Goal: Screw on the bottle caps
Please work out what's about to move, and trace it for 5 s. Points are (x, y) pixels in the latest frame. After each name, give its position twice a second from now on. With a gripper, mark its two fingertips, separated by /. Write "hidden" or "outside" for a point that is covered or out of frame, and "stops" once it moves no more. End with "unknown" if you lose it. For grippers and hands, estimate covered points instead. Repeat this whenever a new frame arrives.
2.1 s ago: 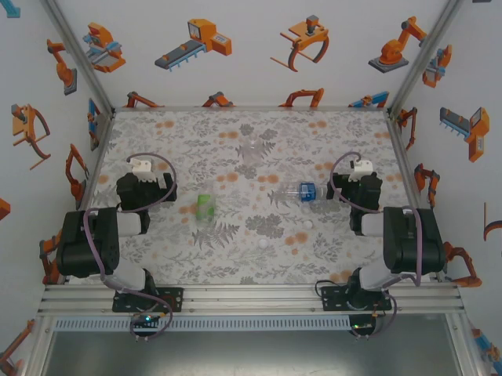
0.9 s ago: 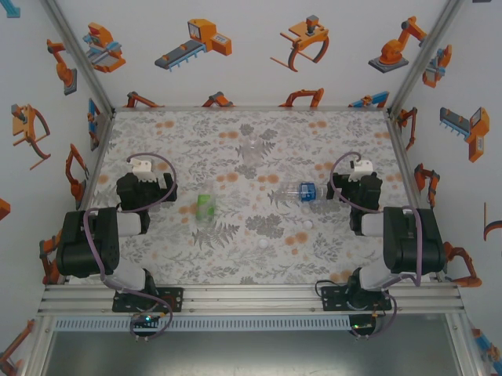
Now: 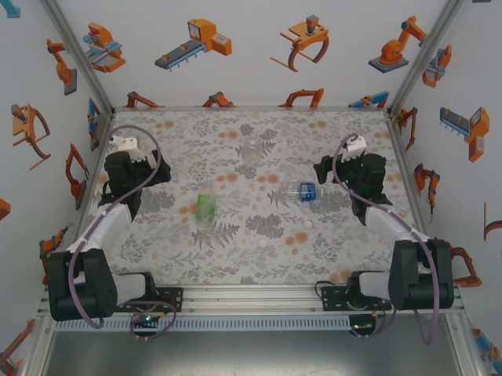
clear bottle with blue label: (302, 192) (302, 192) (302, 192) (302, 192) (302, 192) (300, 191) (301, 178) (294, 165) (283, 153) (271, 140) (267, 137)
robot's left gripper: (139, 160)/(165, 155) (143, 149)/(166, 142) (141, 154)/(167, 151) (142, 161)/(168, 159) (144, 160)/(169, 159) (143, 159)/(169, 157) (154, 149)/(177, 146) (194, 138)/(211, 139) (237, 140)/(245, 145) (255, 135)/(257, 146) (270, 143)/(271, 153)
robot's right gripper: (318, 155)/(340, 149) (317, 140)/(330, 148) (312, 163)/(322, 182) (314, 181)/(323, 200) (311, 181)/(318, 198) (310, 183)/(315, 198) (311, 171)/(317, 185) (296, 138)/(304, 148) (274, 120)/(279, 123) (269, 125)/(273, 119) (268, 124)/(273, 118)

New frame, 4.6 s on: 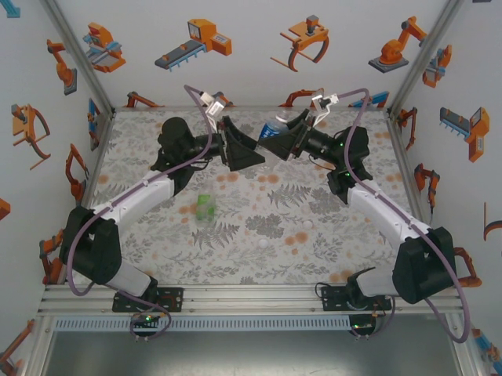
clear bottle with blue label: (268, 137) (267, 137) (266, 136) (265, 135) (254, 135) (226, 132) (201, 131) (195, 137) (193, 144) (194, 145) (197, 147)
robot's left gripper: (259, 135)/(261, 146) (272, 144)/(273, 154) (274, 142)/(274, 151) (275, 142)/(275, 150) (261, 138)/(261, 146) (236, 136)/(240, 145) (203, 129)/(209, 137) (196, 142)/(205, 151) (192, 142)/(201, 152) (193, 143)/(203, 153) (197, 145)/(206, 155)
robot's right gripper: (269, 125)/(272, 119) (268, 124)/(273, 117) (264, 125)/(268, 118) (265, 123)/(270, 117) (269, 128)/(278, 117) (276, 137)/(292, 128) (281, 171)/(298, 170) (298, 202)/(310, 203) (302, 215)/(314, 216) stops

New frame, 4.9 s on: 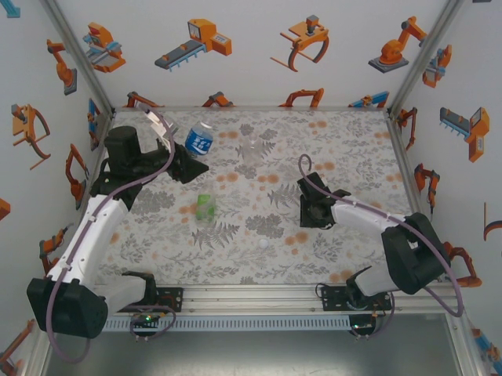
clear bottle with blue label: (197, 146) (199, 149) (201, 151) (204, 153) stops
robot's left gripper: (197, 145)/(206, 154) (197, 146)/(207, 155) (198, 149)/(207, 158) (205, 154)/(214, 163) stops
robot's right gripper: (303, 214)/(311, 214) (294, 208)/(302, 208) (282, 203)/(291, 202) (270, 206)/(279, 205) (263, 200)/(271, 199) (265, 206)/(275, 204) (264, 203)/(276, 201) stops

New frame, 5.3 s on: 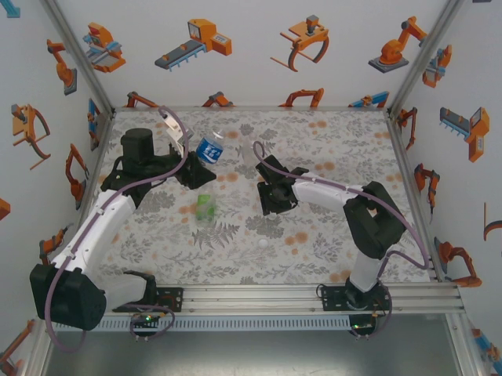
robot's right gripper: (263, 202)/(274, 201) (268, 206)/(274, 205) (270, 202)/(274, 203) (285, 204)/(294, 208) (288, 201)/(299, 202) (277, 205)/(288, 203) (273, 206)/(283, 203) stops

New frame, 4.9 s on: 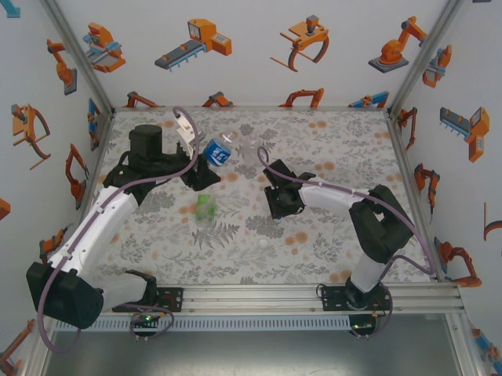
clear bottle with blue label: (214, 155) (214, 155) (214, 155) (215, 158) (221, 174) (227, 190) (230, 199) (229, 201) stops
white and blue bottle cap: (278, 216) (278, 216) hidden hidden hidden (271, 193) (269, 199) (262, 197) (258, 199) (256, 201) (255, 202)
robot's left gripper: (213, 155)/(222, 166) (213, 155)/(222, 166) (213, 155)/(222, 166) (215, 156)/(223, 168) (224, 167)/(229, 183) (232, 185)/(232, 204) (233, 190)/(232, 210) (233, 193)/(231, 213) stops
robot's right gripper: (271, 206)/(280, 204) (271, 206)/(280, 204) (272, 206)/(280, 205) (271, 201)/(278, 199) (272, 178)/(279, 173) (271, 182)/(275, 173) (267, 199)/(268, 187) (259, 197)/(260, 186) (255, 200)/(256, 188) (254, 202)/(254, 191) (253, 204)/(253, 192)

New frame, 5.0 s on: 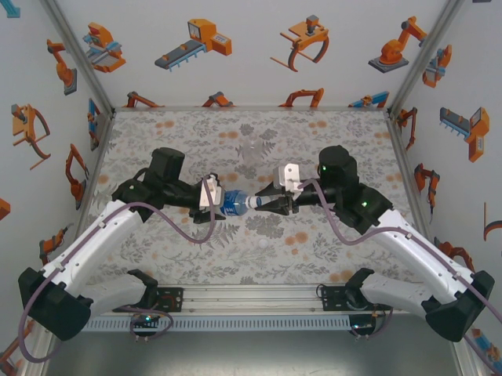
white and blue bottle cap: (255, 202) (254, 205) (250, 202) (250, 199) (252, 198) (249, 193) (251, 192) (256, 194) (257, 196) (257, 200) (257, 201)
robot's right gripper: (254, 204)/(253, 192) (253, 213)/(251, 201) (248, 198)/(250, 190) (258, 183)/(262, 187) (261, 182)/(266, 187) (255, 176)/(260, 180) (252, 172)/(259, 176) (248, 171)/(260, 177) (262, 169)/(274, 160) (263, 208)/(263, 185) (256, 205)/(256, 188)

